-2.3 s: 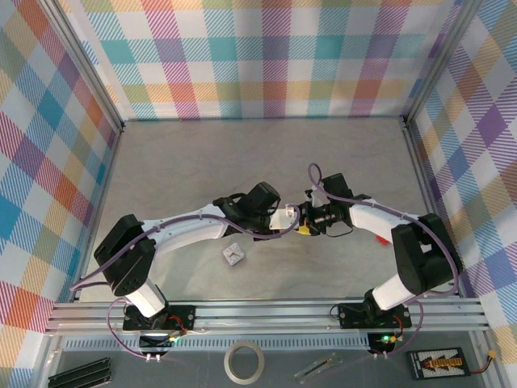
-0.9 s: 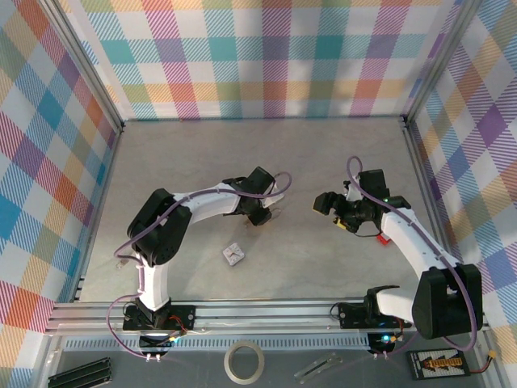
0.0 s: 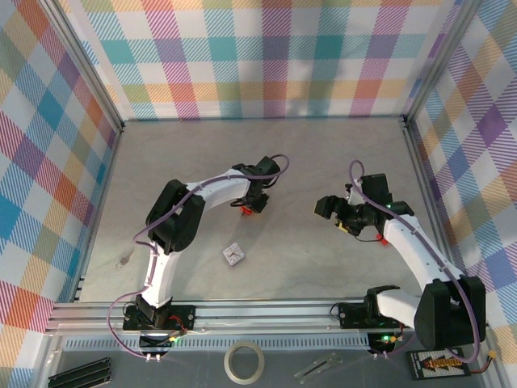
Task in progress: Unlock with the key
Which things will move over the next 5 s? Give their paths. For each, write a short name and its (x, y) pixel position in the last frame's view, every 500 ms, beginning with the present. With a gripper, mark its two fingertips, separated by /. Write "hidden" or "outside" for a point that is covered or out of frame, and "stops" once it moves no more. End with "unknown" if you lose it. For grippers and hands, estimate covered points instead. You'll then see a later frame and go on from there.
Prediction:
robot's left gripper: (247, 200)/(254, 205) (230, 194)/(251, 198) (209, 157)/(236, 150) (193, 170)/(221, 166) (157, 205)/(185, 190) (133, 244)/(152, 218) (122, 267)/(136, 240) (115, 274)/(127, 249) (116, 272)/(125, 251) (118, 269)/(123, 258) (125, 260)/(125, 259)
robot's right gripper: (316, 212)/(334, 223) (319, 214)/(339, 226) (331, 221)/(355, 232) (345, 224)/(373, 238) (343, 218)/(369, 233) (332, 210)/(354, 224) (327, 209)/(347, 222) (326, 212)/(346, 224) (325, 212)/(345, 224) (325, 211)/(344, 223) (324, 208)/(341, 221)

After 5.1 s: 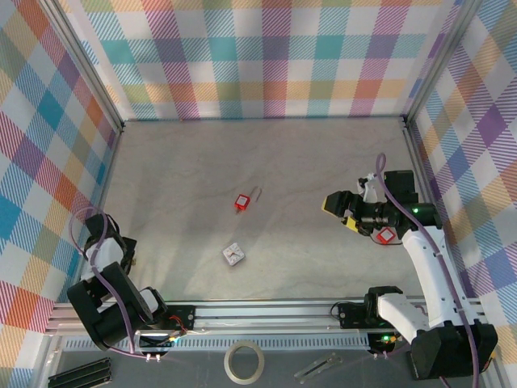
robot's left gripper: (127, 258)/(127, 257) (151, 242)/(151, 242) (170, 232)/(171, 232) (147, 258)/(158, 237) (141, 267)/(149, 246) (145, 265)/(148, 253) (148, 264)/(148, 264) (149, 263)/(149, 263) (157, 243)/(157, 243) (156, 246)/(164, 238) (133, 274)/(142, 251)
robot's right gripper: (323, 207)/(341, 220) (318, 203)/(335, 217) (303, 205)/(320, 217) (302, 207)/(320, 217) (298, 209)/(317, 218) (296, 210)/(314, 219) (296, 211)/(314, 220) (297, 212)/(315, 221) (299, 213)/(320, 222) stops

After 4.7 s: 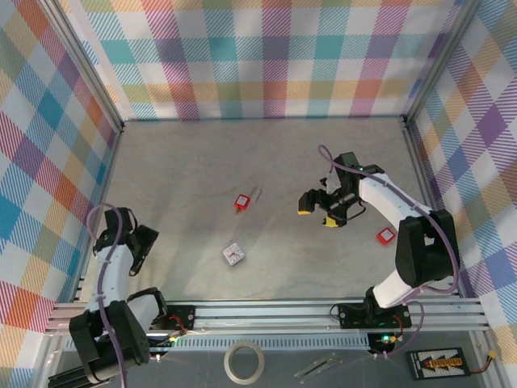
small metal key: hidden hidden hidden (164, 250) (198, 234) hidden (234, 209) (250, 206) (265, 204) (271, 202) (271, 200)
robot's left gripper: (139, 261)/(151, 238) (133, 274)/(140, 256) (137, 269)/(140, 263) (151, 246)/(154, 243) (195, 230)/(195, 230) (206, 217)/(206, 217) (234, 202)/(234, 202) (258, 194)/(258, 194) (269, 193)/(269, 193) (271, 200)/(271, 200) (269, 202)/(269, 202)
robot's right gripper: (301, 213)/(322, 223) (300, 210)/(321, 219) (300, 209)/(321, 219) (300, 210)/(320, 219) (291, 206)/(310, 215) (275, 208)/(294, 218) (254, 179)/(265, 198) (252, 187)/(261, 210) (255, 186)/(262, 209) (260, 188)/(264, 202) (265, 197)/(266, 199)

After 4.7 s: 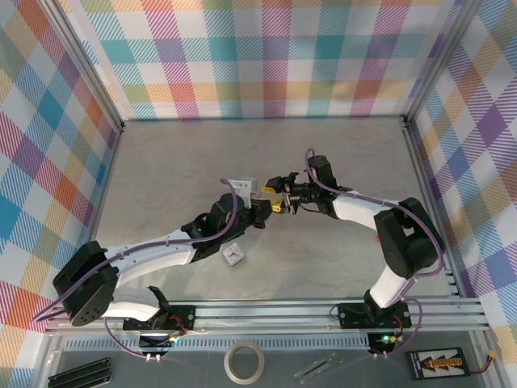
small metal key: (271, 201) (271, 200) (279, 192) (284, 181) (284, 182) (284, 182) (284, 183) (285, 185) stops
robot's left gripper: (271, 202)/(271, 202) (270, 203)/(270, 203) (260, 207)/(276, 199) (281, 197)/(285, 187) (283, 189)/(284, 183) (284, 184)/(285, 182) (285, 185)/(286, 183) (282, 188)/(283, 186) (285, 191)/(285, 189) (280, 198)/(283, 189) (285, 191)/(292, 185)
robot's right gripper: (262, 190)/(266, 202) (266, 198)/(266, 198) (280, 174)/(280, 174) (281, 166)/(281, 166) (281, 166)/(281, 166) (280, 167)/(280, 167) (280, 168)/(280, 168) (280, 172)/(280, 172) stops

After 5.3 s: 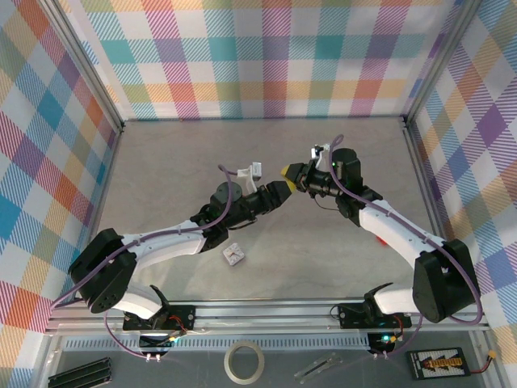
small metal key: (288, 188) (288, 191) (289, 193) (290, 194) (292, 198) (295, 202) (296, 204) (297, 203) (298, 204) stops
robot's left gripper: (289, 191)/(295, 187) (290, 195)/(291, 194) (289, 196)/(290, 196) (290, 197)/(291, 197) (293, 203)/(293, 203) (295, 207)/(296, 207) (297, 210)/(297, 210) (299, 207)/(299, 207) (301, 207)/(301, 207) (299, 208)/(299, 208) (301, 206)/(303, 204)
robot's right gripper: (282, 173)/(282, 173) (282, 174)/(282, 174) (283, 175)/(283, 175) (289, 180)/(289, 180) (293, 183)/(294, 185) (292, 188)/(294, 191) (295, 192)/(301, 198) (295, 198)/(300, 202) (297, 196)/(297, 196) (297, 198)/(297, 198) (300, 195)/(300, 195)

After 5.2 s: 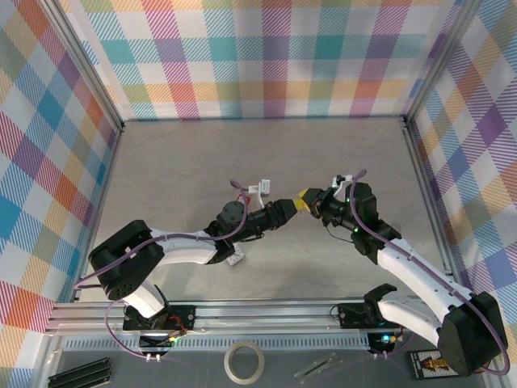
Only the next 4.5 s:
small metal key: (302, 204) (303, 205) (306, 205) (301, 208) (294, 213) (287, 217) (284, 215) stops
robot's left gripper: (300, 207)/(303, 205) (301, 210)/(303, 208) (305, 207)/(306, 206) (307, 206)/(307, 206) (303, 207)/(303, 207) (285, 219)/(285, 219) (279, 217)/(279, 217) stops
robot's right gripper: (301, 194)/(301, 194) (303, 195)/(303, 195) (305, 195)/(305, 195) (308, 195)/(308, 195) (306, 204)/(315, 218) (341, 193)/(360, 214) (385, 217)/(402, 244) (381, 236)/(393, 252) (378, 234)/(391, 248) (381, 234)/(390, 242)

